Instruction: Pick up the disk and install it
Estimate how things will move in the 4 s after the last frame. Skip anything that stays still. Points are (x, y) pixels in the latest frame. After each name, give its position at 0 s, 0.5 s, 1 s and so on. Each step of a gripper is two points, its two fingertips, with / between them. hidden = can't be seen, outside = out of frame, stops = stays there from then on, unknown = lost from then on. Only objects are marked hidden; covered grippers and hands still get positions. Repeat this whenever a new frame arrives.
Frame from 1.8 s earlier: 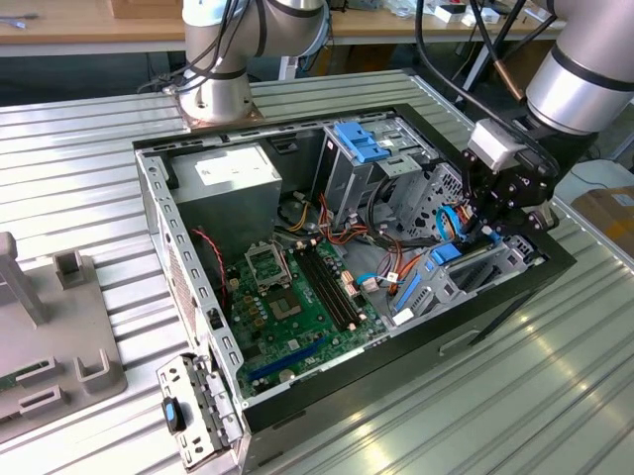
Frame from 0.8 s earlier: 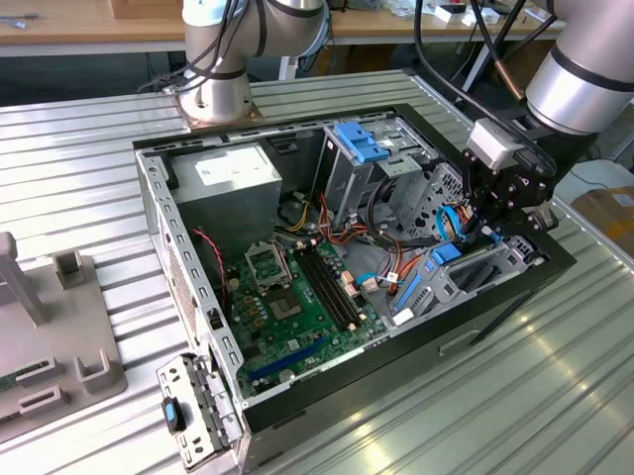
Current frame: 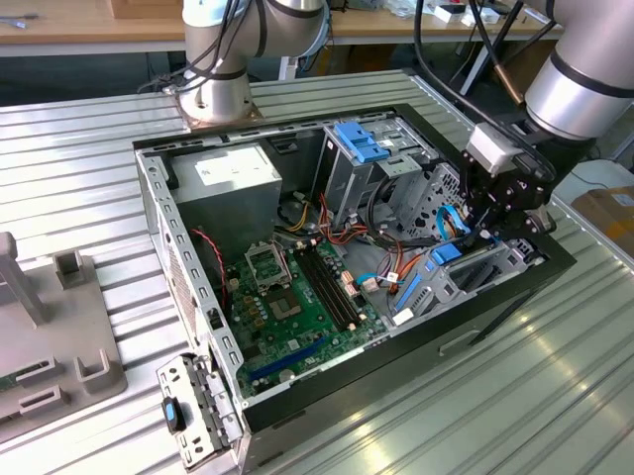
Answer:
black two-finger gripper: (464, 238)/(472, 243) (468, 234)/(476, 238) (472, 230)/(480, 235) stops

